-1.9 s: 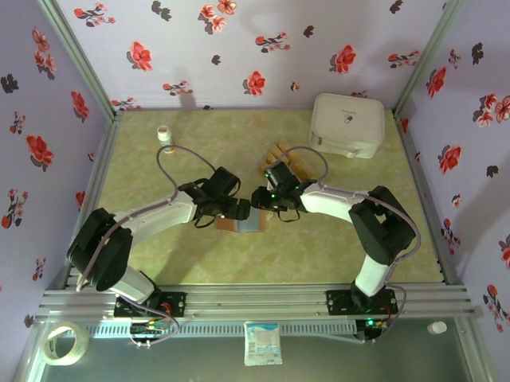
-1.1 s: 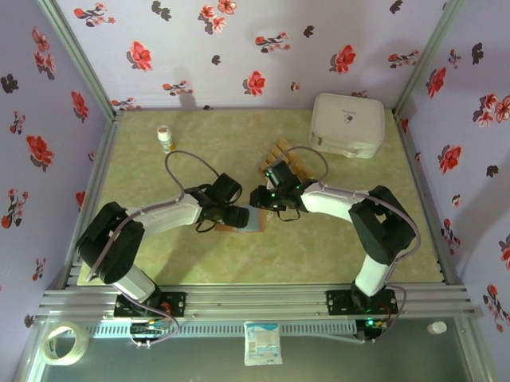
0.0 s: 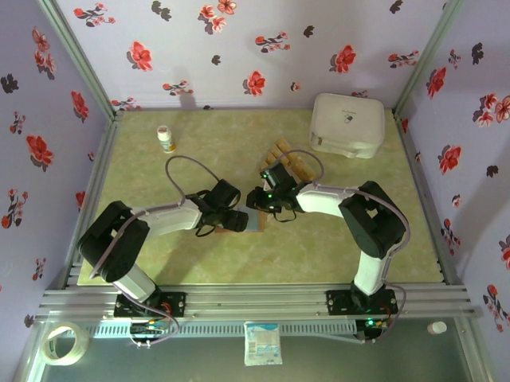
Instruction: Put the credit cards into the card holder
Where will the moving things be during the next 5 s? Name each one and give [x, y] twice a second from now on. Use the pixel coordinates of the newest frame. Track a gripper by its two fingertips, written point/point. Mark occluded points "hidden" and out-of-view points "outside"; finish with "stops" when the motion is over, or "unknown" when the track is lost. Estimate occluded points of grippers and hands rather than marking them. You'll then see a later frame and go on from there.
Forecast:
robot's left gripper: [221, 216]/[242, 221] [220, 216]/[242, 222] [221, 216]/[243, 222] [222, 217]/[240, 222] [222, 217]/[240, 222] [222, 217]/[240, 222] [222, 217]/[240, 222] [218, 213]/[242, 220] [203, 193]/[230, 196] [196, 197]/[222, 198] [194, 201]/[221, 201]
robot's right gripper: [249, 203]/[255, 205] [248, 207]/[254, 209] [244, 209]/[250, 210] [242, 206]/[249, 208] [243, 197]/[252, 199] [246, 205]/[255, 208] [244, 205]/[252, 208] [241, 205]/[249, 208] [229, 202]/[237, 205] [223, 205]/[231, 208] [230, 193]/[238, 197]

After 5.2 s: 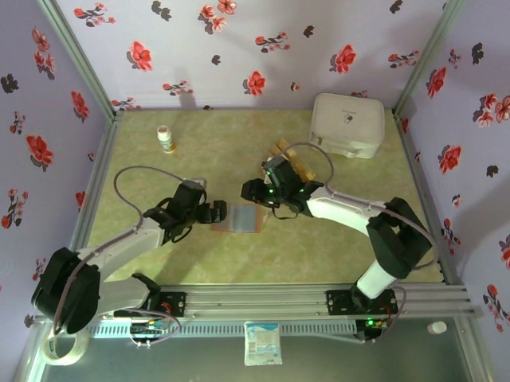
brown card holder with clear sleeves: [236, 218] [236, 218] [236, 218] [236, 218] [236, 218] [237, 218] [241, 219] [246, 219] stops
robot's left gripper: [194, 206]/[221, 206] [196, 210]/[223, 210] [197, 211]/[223, 211] [198, 211]/[224, 211] [198, 211]/[225, 211] [197, 213]/[224, 213] [202, 213]/[229, 216] [204, 213]/[231, 217] [203, 214]/[230, 219] [204, 197]/[232, 200] [200, 196]/[229, 200]
robot's right gripper: [243, 193]/[252, 196] [269, 212]/[282, 213] [270, 215]/[278, 216] [271, 216]/[281, 217] [268, 213]/[278, 214] [274, 217]/[274, 217] [282, 219]/[282, 219] [281, 217]/[290, 218] [283, 195]/[298, 195] [283, 179]/[300, 176] [282, 188]/[295, 185]

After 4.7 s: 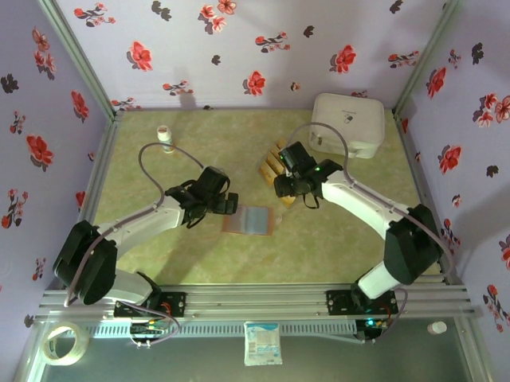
gold credit card: hidden hidden hidden hidden hidden hidden hidden [290, 186] [292, 192] [292, 194] [282, 200]
robot's left gripper: [203, 196]/[231, 200] [200, 196]/[228, 199] [199, 199]/[227, 202] [199, 197]/[227, 201] [199, 197]/[227, 201] [199, 197]/[227, 201] [200, 196]/[228, 200] [211, 207]/[237, 209] [222, 216]/[248, 218] [229, 220]/[256, 222] [212, 210]/[240, 213]
robot's right gripper: [282, 187]/[296, 184] [283, 180]/[295, 177] [290, 179]/[298, 175] [293, 180]/[298, 178] [295, 180]/[297, 178] [297, 178]/[297, 178] [296, 160]/[296, 160] [294, 190]/[294, 190] [296, 192]/[296, 192] [297, 193]/[297, 193] [288, 199]/[288, 199]

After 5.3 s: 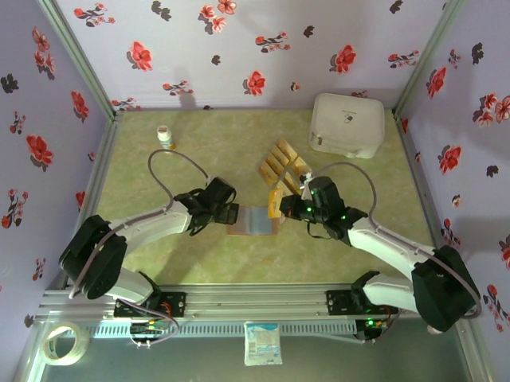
gold credit card: [275, 204] [265, 206] [262, 208] [259, 209] [257, 210] [256, 211] [256, 211] [256, 211] [256, 212] [256, 215] [255, 217]
robot's left gripper: [203, 205]/[231, 210] [206, 207]/[233, 213] [208, 209]/[234, 216] [206, 213]/[232, 219] [206, 213]/[233, 219] [205, 214]/[231, 220] [205, 214]/[232, 220] [207, 219]/[233, 225] stops
robot's right gripper: [281, 203]/[281, 203] [270, 207]/[270, 207] [267, 209]/[267, 209] [265, 208]/[265, 208] [262, 211]/[262, 211] [261, 213]/[261, 213] [261, 212]/[261, 212] [261, 212]/[261, 212] [261, 212]/[261, 212] stops

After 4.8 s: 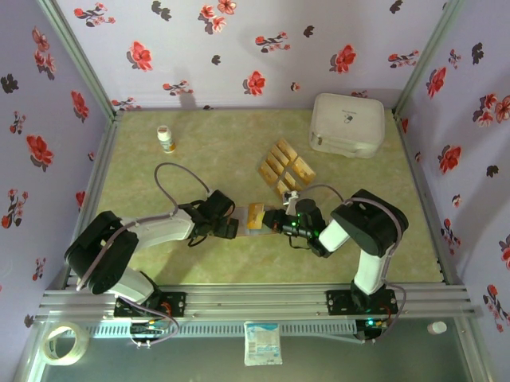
robot's left gripper: [204, 221]/[231, 227] [204, 221]/[231, 226] [204, 221]/[231, 227] [204, 221]/[231, 227] [204, 221]/[231, 227] [205, 221]/[231, 227] [204, 221]/[231, 227] [205, 221]/[231, 226] [205, 221]/[232, 226] [201, 218]/[228, 222] [190, 216]/[218, 218]
robot's right gripper: [261, 216]/[261, 216] [259, 218]/[259, 218] [259, 219]/[259, 219] [260, 220]/[260, 220] [260, 221]/[260, 221] [258, 221]/[258, 221] [257, 221]/[257, 221] [254, 220]/[257, 221] [259, 219]/[265, 221] stops

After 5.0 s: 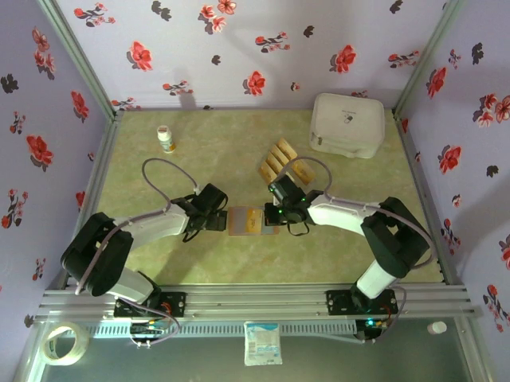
gold credit card: [254, 220] [253, 220] [251, 220] [245, 221] [241, 221] stops
robot's left gripper: [190, 216]/[218, 218] [191, 217]/[219, 220] [193, 216]/[220, 220] [193, 216]/[220, 220] [194, 216]/[221, 220] [192, 216]/[220, 219] [193, 216]/[220, 219] [194, 216]/[221, 219] [194, 216]/[221, 219] [192, 213]/[219, 216] [186, 206]/[213, 206]
robot's right gripper: [268, 218]/[268, 218] [265, 220]/[265, 220] [259, 219]/[259, 219] [252, 219]/[252, 219] [245, 217]/[245, 217] [250, 212]/[250, 212] [252, 217]/[252, 217] [249, 217]/[249, 217] [245, 217]/[245, 217] [245, 215]/[247, 214] [259, 219]/[262, 219]

